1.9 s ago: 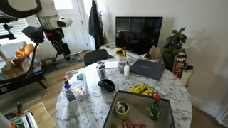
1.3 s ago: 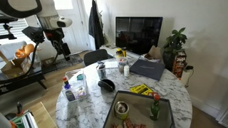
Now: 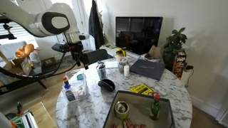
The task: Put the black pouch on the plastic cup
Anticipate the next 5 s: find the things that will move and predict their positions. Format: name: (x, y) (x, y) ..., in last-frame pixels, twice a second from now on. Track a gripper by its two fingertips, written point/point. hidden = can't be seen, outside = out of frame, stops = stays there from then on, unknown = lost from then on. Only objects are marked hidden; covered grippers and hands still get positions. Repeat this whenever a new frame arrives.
black pouch: (107, 85) (107, 85) (107, 85) (107, 85) (107, 85) (107, 85) (107, 85) (107, 84) (108, 83) (112, 78) (118, 71)
gripper: (87, 69)/(80, 67) (92, 74)/(86, 70) (96, 75)/(92, 71) (98, 76)/(96, 71) (104, 81)/(104, 74) (104, 80)/(105, 74) (104, 83)/(107, 76) (104, 86)/(108, 80) (105, 89)/(107, 86) (108, 85)/(108, 84) (118, 76)/(118, 75)

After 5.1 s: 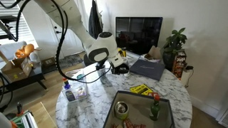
black pouch: (120, 69) (118, 61) (117, 55) (118, 57) (118, 57) (120, 54) (120, 53) (120, 53) (120, 54) (121, 55) (122, 56)
gripper: (119, 74)/(119, 73) (116, 66)/(116, 64) (116, 60)/(116, 59) (117, 62)/(118, 61) (118, 62)/(118, 61) (120, 59)/(120, 58) (121, 59)/(121, 58) (119, 59)/(119, 58) (121, 59)/(121, 58) (122, 60)/(122, 59) (123, 63)/(123, 59)

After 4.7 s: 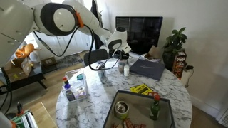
black pouch: (121, 55) (122, 56) (121, 55) (122, 53) (119, 53) (116, 54) (116, 54) (117, 56) stops
gripper: (122, 61)/(122, 59) (123, 64)/(124, 58) (122, 61)/(122, 56) (122, 58)/(122, 57) (120, 59)/(120, 59) (114, 59)/(114, 59) (116, 59)/(116, 59) (117, 61)/(117, 61) (118, 61)/(118, 60) (118, 62)/(119, 57) (118, 60)/(119, 53)

